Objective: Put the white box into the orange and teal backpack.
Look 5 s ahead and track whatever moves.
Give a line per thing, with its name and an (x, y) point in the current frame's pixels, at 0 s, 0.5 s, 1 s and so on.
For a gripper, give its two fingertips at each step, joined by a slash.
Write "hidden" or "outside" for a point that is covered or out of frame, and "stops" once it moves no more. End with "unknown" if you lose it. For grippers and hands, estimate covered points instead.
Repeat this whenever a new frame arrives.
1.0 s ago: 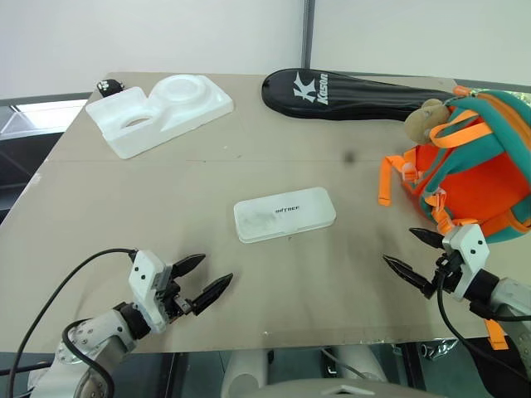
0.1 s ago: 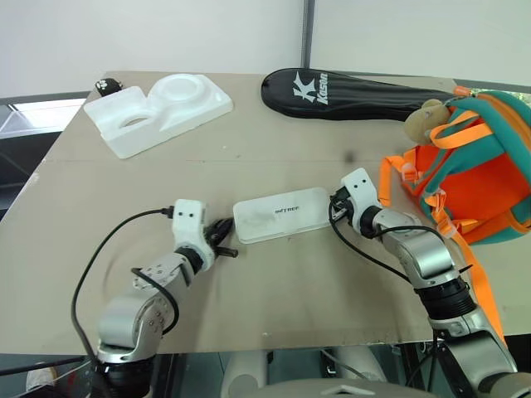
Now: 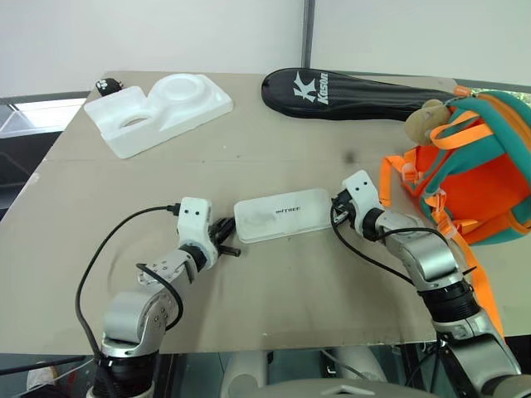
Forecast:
white flat plastic box: (285, 216) (292, 221) (292, 221) (289, 218) (287, 213) (298, 191) (292, 189) (239, 158) (175, 133) (236, 148) (312, 164)
orange and teal backpack: (476, 166) (476, 166) (476, 166) (476, 166) (476, 166) (476, 166) (485, 163) (423, 147) (378, 151) (373, 168) (383, 172)
tan plush zipper charm: (426, 121) (426, 121) (426, 121) (426, 121) (426, 121) (426, 121) (436, 118) (363, 90) (296, 144) (309, 181) (316, 202)
left gripper: (231, 218)/(237, 218) (223, 215)/(238, 218) (246, 211)/(239, 216) (259, 209)/(252, 215) (271, 205)/(265, 211) (283, 183)/(276, 190) (279, 182)/(273, 187) (229, 153)/(225, 160) (166, 129)/(163, 138) (216, 147)/(210, 154) (290, 161)/(302, 176)
right gripper: (332, 211)/(336, 203) (343, 217)/(348, 213) (354, 211)/(360, 206) (344, 206)/(352, 200) (344, 199)/(363, 185) (418, 191)/(452, 182) (436, 151)/(453, 143) (362, 92)/(373, 92) (307, 166)/(314, 162) (337, 195)/(343, 192) (339, 188)/(344, 184)

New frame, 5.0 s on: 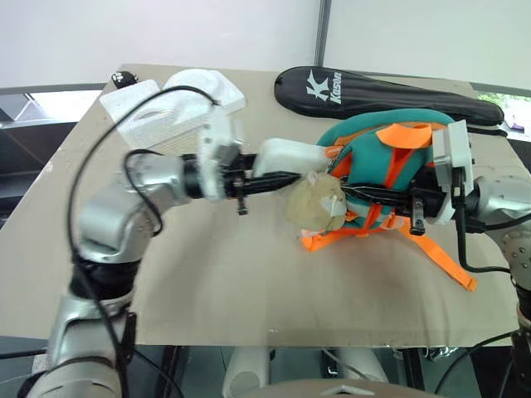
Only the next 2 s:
orange and teal backpack: (383, 172) (358, 162) (362, 160) (359, 158) (350, 151)
tan plush zipper charm: (316, 202) (292, 188) (290, 174) (279, 183) (241, 192)
left gripper: (290, 161)/(302, 176) (300, 147)/(308, 156) (304, 169)/(298, 174) (302, 191)/(293, 197) (258, 196)/(253, 201)
right gripper: (339, 188)/(344, 184) (348, 182)/(353, 179) (349, 177)/(354, 175) (362, 165)/(367, 162) (386, 147)/(390, 142)

